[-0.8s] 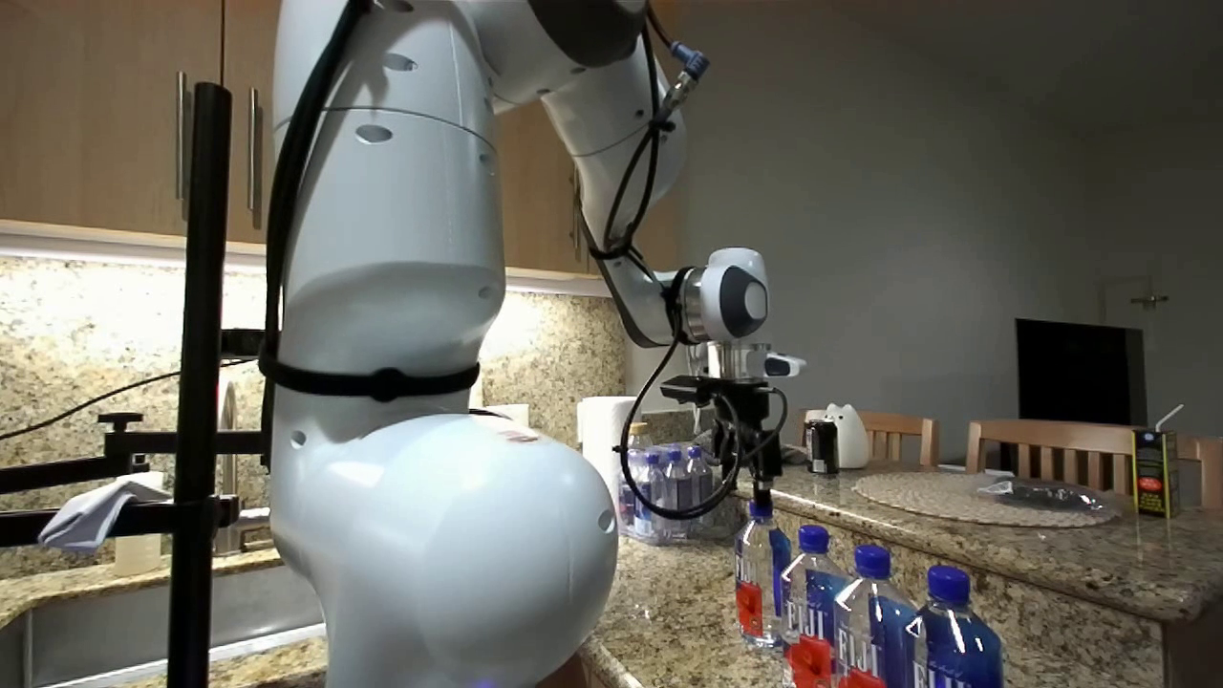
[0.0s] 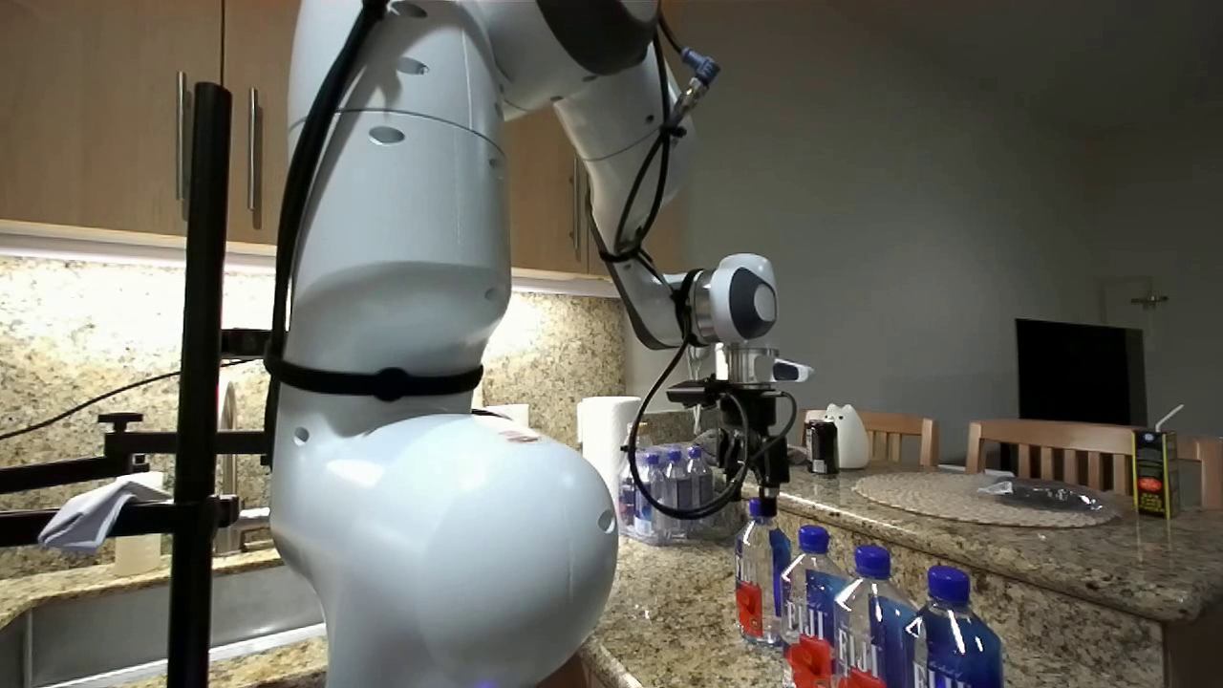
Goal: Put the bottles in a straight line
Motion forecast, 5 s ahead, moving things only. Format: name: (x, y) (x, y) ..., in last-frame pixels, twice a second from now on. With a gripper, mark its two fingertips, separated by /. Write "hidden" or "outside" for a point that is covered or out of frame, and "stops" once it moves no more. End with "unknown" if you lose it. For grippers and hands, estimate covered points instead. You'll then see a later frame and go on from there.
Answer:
Fiji water bottle with blue cap: (762, 577) (762, 577) (762, 577) (761, 577) (764, 557) (776, 525) (782, 527) (765, 573) (757, 587) stops
gripper: (768, 516)/(736, 502) (779, 521)/(740, 510) (769, 520)/(749, 514) (766, 519)/(749, 515) (773, 505)/(757, 501) (785, 469)/(767, 465) (793, 470)/(774, 467) (774, 514)/(755, 509) (765, 529)/(746, 525) stops

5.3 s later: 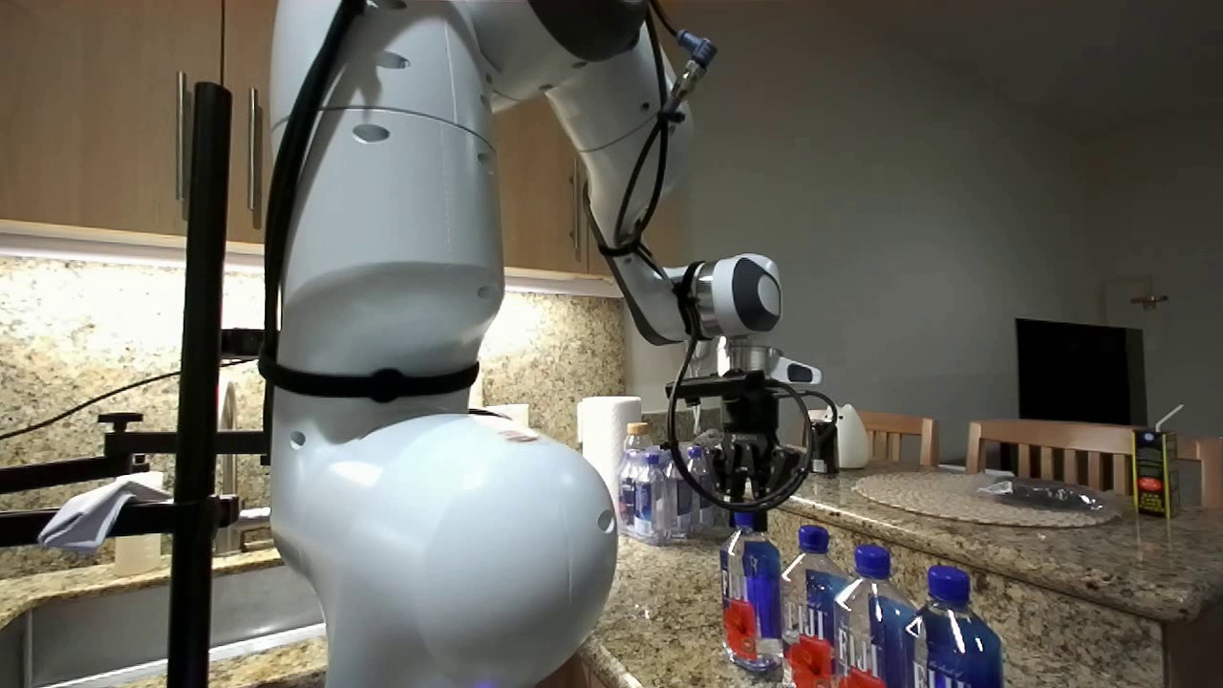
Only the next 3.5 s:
gripper: (760, 531)/(740, 528) (766, 532)/(746, 529) (770, 533)/(749, 529) (773, 533)/(752, 530) (775, 533)/(755, 530) (776, 534)/(755, 530) (790, 531)/(747, 525) (798, 510)/(742, 503)

